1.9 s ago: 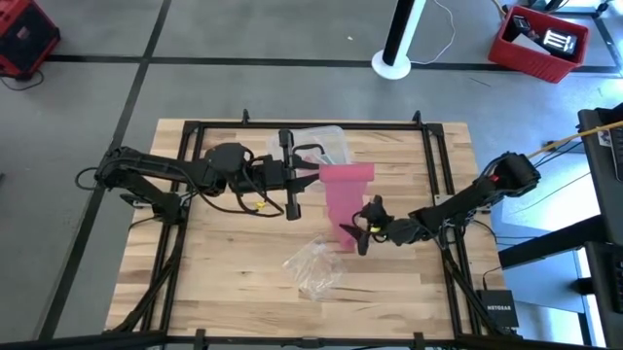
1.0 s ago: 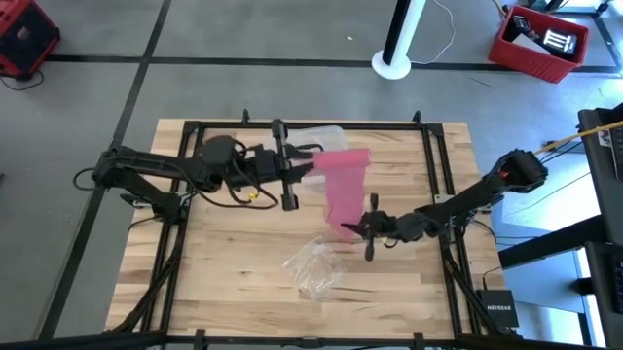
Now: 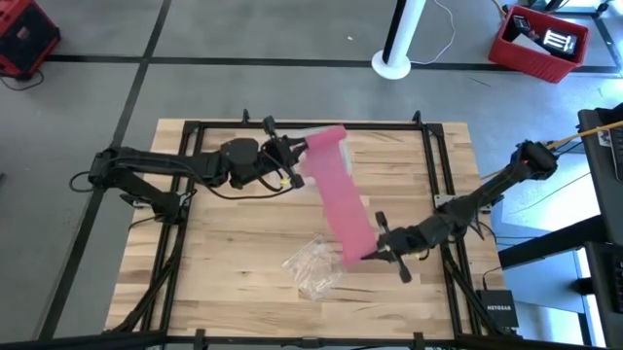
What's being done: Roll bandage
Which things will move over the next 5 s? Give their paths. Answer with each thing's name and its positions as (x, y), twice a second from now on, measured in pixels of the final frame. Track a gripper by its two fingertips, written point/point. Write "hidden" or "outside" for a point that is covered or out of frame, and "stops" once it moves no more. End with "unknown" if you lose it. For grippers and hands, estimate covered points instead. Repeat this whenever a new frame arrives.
pink bandage: (341, 193) (349, 200) (356, 206) (372, 189) (365, 190) (348, 208) (343, 212) (340, 211) (337, 211) (331, 219) (326, 226)
robot's left gripper: (313, 138)/(313, 138) (317, 148)/(317, 148) (324, 161)/(324, 162) (335, 195)/(335, 195) (333, 238)/(333, 239) (328, 249)/(328, 250) (332, 220)/(332, 221) (320, 226)/(320, 226) (317, 231)/(317, 232) (318, 231)/(318, 232) (320, 227)/(320, 227)
robot's right gripper: (360, 259)/(360, 259) (365, 257)/(365, 257) (375, 243)/(375, 243) (395, 179)/(395, 179) (383, 131)/(383, 131) (352, 149)/(352, 149) (349, 192)/(352, 183) (350, 199)/(355, 184) (344, 187)/(351, 177) (350, 198)/(354, 189) (376, 184)/(375, 166)

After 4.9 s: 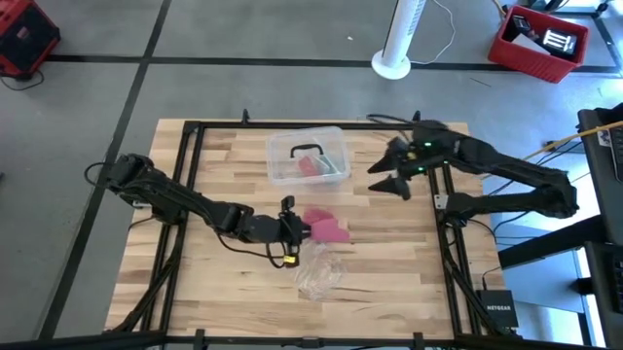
pink bandage: (326, 227) (326, 219) (332, 204) (333, 192) (335, 181) (335, 182) (333, 187) (334, 187) (337, 189) (346, 194) (351, 184)
robot's left gripper: (320, 230)/(320, 230) (325, 203)/(326, 204) (329, 190)/(329, 191) (325, 171)/(325, 172) (325, 166)/(325, 167) (325, 166)/(325, 167) (323, 173)/(323, 174) (312, 155)/(313, 156) (307, 145)/(308, 145) (319, 173)/(319, 174) (338, 223)/(338, 224)
robot's right gripper: (369, 188)/(368, 173) (383, 163)/(386, 144) (375, 174)/(377, 155) (360, 191)/(357, 170) (343, 199)/(341, 180) (330, 189)/(331, 178) (330, 186)/(330, 185) (334, 211)/(333, 211) (352, 223)/(352, 223) (359, 201)/(359, 201) (355, 127)/(355, 126)

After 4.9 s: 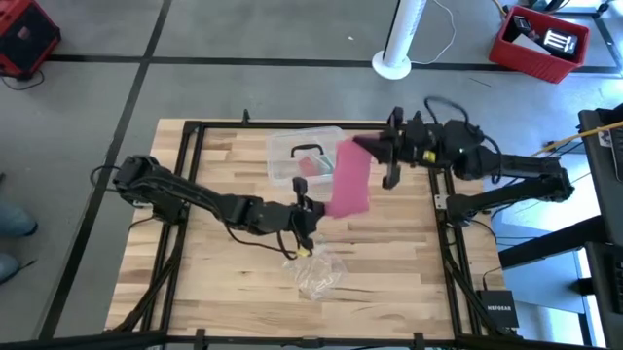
pink bandage: (350, 181) (352, 197) (353, 214) (352, 226) (350, 233) (350, 235) stops
robot's left gripper: (333, 215)/(333, 216) (346, 240)/(346, 241) (347, 243)/(347, 244) (338, 243)/(338, 244) (338, 243)/(338, 244) (341, 240)/(342, 241) (342, 241)/(342, 241) (341, 248)/(341, 249) (342, 247)/(342, 247) (342, 249)/(342, 249) (335, 262)/(335, 262)
robot's right gripper: (356, 133)/(356, 132) (346, 154)/(346, 154) (347, 200)/(350, 191) (347, 213)/(351, 202) (359, 227)/(364, 218) (361, 241)/(360, 223) (355, 242)/(354, 236) (358, 243)/(358, 240) (358, 254)/(356, 243) (360, 238)/(360, 238) (359, 203)/(359, 203)

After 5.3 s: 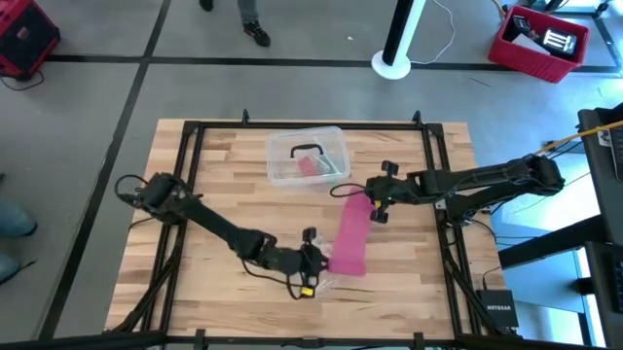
pink bandage: (352, 236) (351, 248) (347, 207) (347, 205) (349, 200) (351, 194) (352, 188) (354, 187) (357, 188) (356, 197) (352, 212)
robot's left gripper: (336, 265)/(336, 266) (334, 217)/(334, 218) (334, 198)/(334, 199) (335, 196)/(335, 198) (335, 193)/(336, 195) (340, 200)/(340, 201) (333, 162)/(333, 163) (329, 162)/(330, 163) (339, 193)/(339, 193) (346, 224)/(346, 224) (348, 241)/(348, 241)
robot's right gripper: (366, 194)/(367, 188) (373, 199)/(374, 178) (366, 209)/(366, 188) (353, 205)/(353, 189) (346, 205)/(345, 197) (346, 201)/(346, 200) (349, 210)/(349, 210) (357, 226)/(357, 226) (360, 184)/(360, 183) (341, 167)/(341, 166) (335, 204)/(338, 192)

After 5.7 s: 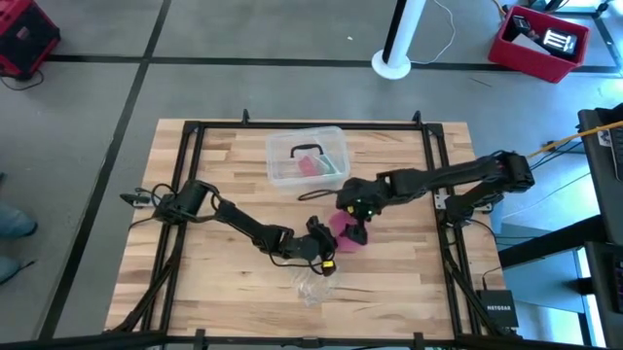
pink bandage: (347, 232) (351, 234) (356, 236) (357, 228) (356, 213) (354, 198) (354, 195) (352, 190) (352, 192) stops
robot's left gripper: (343, 242)/(343, 243) (345, 246)/(346, 247) (350, 245)/(350, 247) (343, 204)/(343, 205) (342, 196)/(343, 198) (343, 194)/(344, 196) (342, 190)/(343, 191) (340, 184)/(340, 186) (340, 188)/(340, 189) (340, 189)/(341, 191) (340, 184)/(340, 185)
robot's right gripper: (340, 236)/(343, 219) (358, 223)/(359, 204) (376, 227)/(374, 208) (379, 217)/(375, 196) (360, 211)/(361, 194) (356, 215)/(355, 199) (351, 208)/(351, 207) (351, 209)/(351, 207) (351, 209)/(352, 198) (350, 204)/(350, 194) (348, 209)/(348, 208)

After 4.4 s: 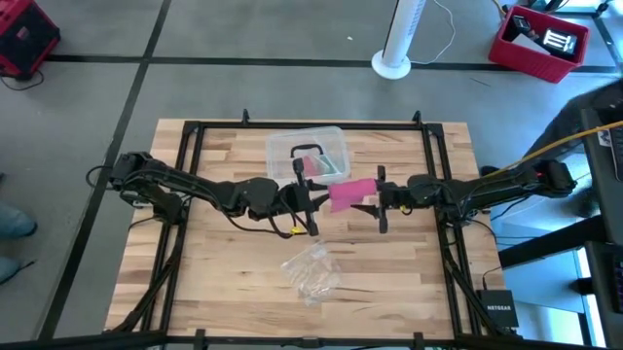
pink bandage: (351, 193) (352, 195) (352, 197) (356, 206) (358, 212) (356, 216) (355, 226) (351, 227) (349, 233) (347, 238) (347, 211)
robot's left gripper: (340, 188)/(340, 190) (341, 188)/(341, 190) (337, 168)/(338, 169) (339, 181)/(339, 182) (344, 216)/(344, 217) (344, 234)/(344, 235) (347, 240)/(347, 242) (338, 242)/(338, 243) (338, 242)/(338, 244) (338, 240)/(338, 242) (336, 206)/(337, 207)
robot's right gripper: (350, 205)/(350, 193) (348, 206)/(348, 205) (354, 234)/(353, 234) (363, 240)/(363, 240) (360, 202)/(360, 202) (349, 186)/(349, 186) (344, 210)/(344, 201) (347, 219)/(347, 201) (342, 216)/(346, 201) (359, 215)/(361, 198) (363, 215)/(363, 194)

